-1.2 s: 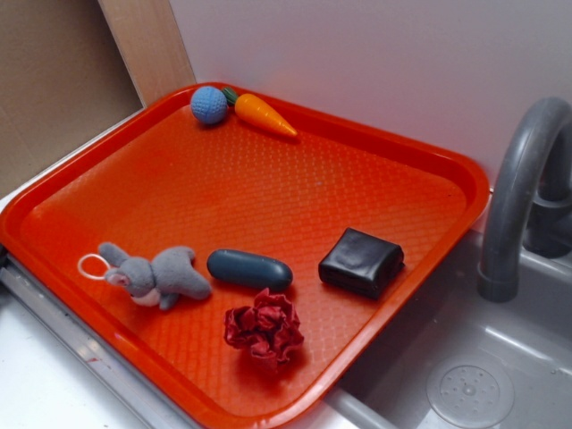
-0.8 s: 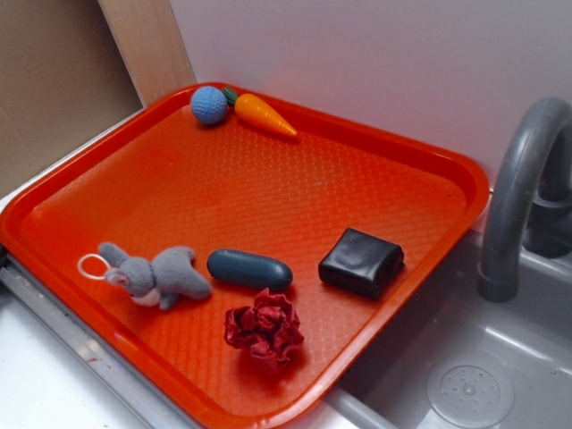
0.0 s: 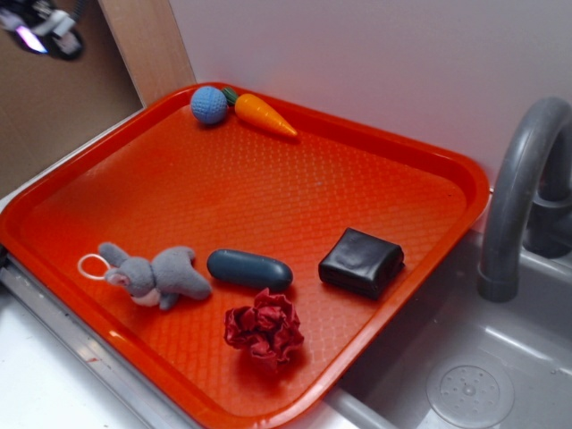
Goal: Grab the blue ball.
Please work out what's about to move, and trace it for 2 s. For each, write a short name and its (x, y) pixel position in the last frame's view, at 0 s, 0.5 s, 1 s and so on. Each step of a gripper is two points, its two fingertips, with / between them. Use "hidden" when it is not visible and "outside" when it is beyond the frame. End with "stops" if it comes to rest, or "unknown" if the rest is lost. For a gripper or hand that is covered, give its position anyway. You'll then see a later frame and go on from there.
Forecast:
blue ball: (208, 105) (206, 106) (196, 110) (186, 114) (144, 99)
robot's right gripper: (50, 53)/(78, 60) (152, 103)/(177, 113) (193, 113)/(216, 120) (208, 106)/(227, 112) (146, 101)/(166, 108)

